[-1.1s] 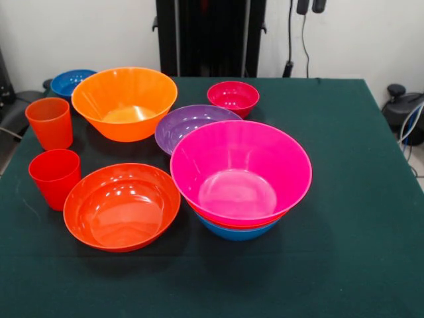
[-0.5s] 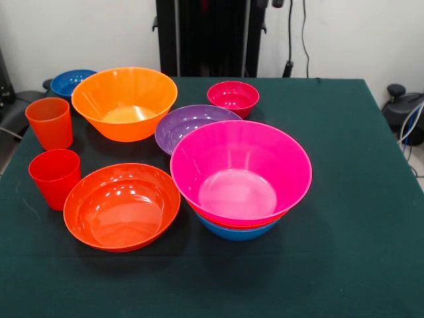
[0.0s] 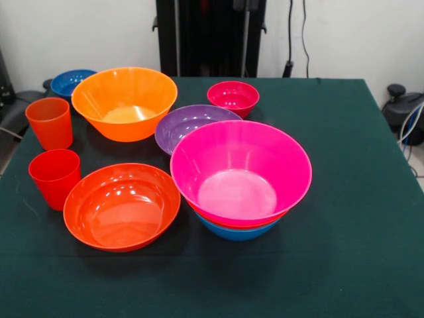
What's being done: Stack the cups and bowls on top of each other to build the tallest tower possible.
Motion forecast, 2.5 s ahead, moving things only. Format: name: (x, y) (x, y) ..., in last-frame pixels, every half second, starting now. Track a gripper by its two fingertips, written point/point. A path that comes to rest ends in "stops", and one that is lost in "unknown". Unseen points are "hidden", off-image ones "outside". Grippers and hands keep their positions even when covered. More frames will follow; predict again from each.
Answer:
gripper: (251, 10)/(241, 9) (242, 15)/(231, 13) (233, 21)/(221, 18) (228, 27)/(215, 24) (227, 32)/(212, 29) (280, 18)/(260, 16)

